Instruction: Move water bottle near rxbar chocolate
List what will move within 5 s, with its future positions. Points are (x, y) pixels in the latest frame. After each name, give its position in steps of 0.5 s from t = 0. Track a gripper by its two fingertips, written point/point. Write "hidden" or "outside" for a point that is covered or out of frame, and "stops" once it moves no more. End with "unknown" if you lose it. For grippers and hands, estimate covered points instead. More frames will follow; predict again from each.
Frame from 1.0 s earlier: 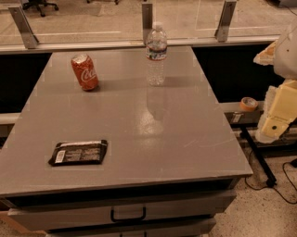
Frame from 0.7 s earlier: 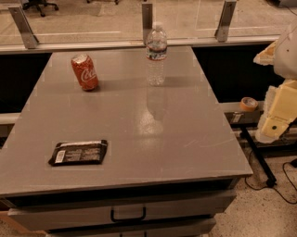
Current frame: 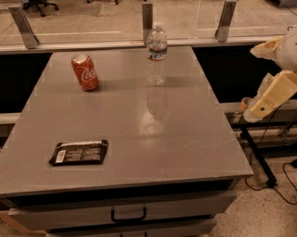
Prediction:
clear plastic water bottle: (156, 56) (156, 56) (156, 56) (156, 56) (156, 56) (156, 56) (149, 56) (144, 48) (137, 41) (131, 43) (118, 67)
robot gripper: (248, 118)/(252, 51) (225, 93)/(239, 42) (193, 76)/(215, 39) (186, 78)/(210, 42) (167, 70)/(197, 41) (150, 67)/(172, 45) (139, 65)/(150, 52) (134, 58)/(144, 47) (126, 52)/(136, 42) (120, 55)/(130, 45) (106, 79)/(117, 67)

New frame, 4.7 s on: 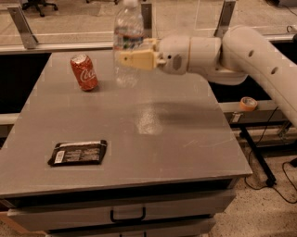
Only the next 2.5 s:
clear plastic water bottle: (128, 44) (112, 79) (102, 97) (97, 104) (95, 106) (94, 107)
robot gripper: (117, 57)/(127, 46) (101, 91)/(111, 78) (92, 110)/(102, 96) (89, 122)/(100, 102) (91, 134)/(105, 100) (92, 142)/(109, 99)

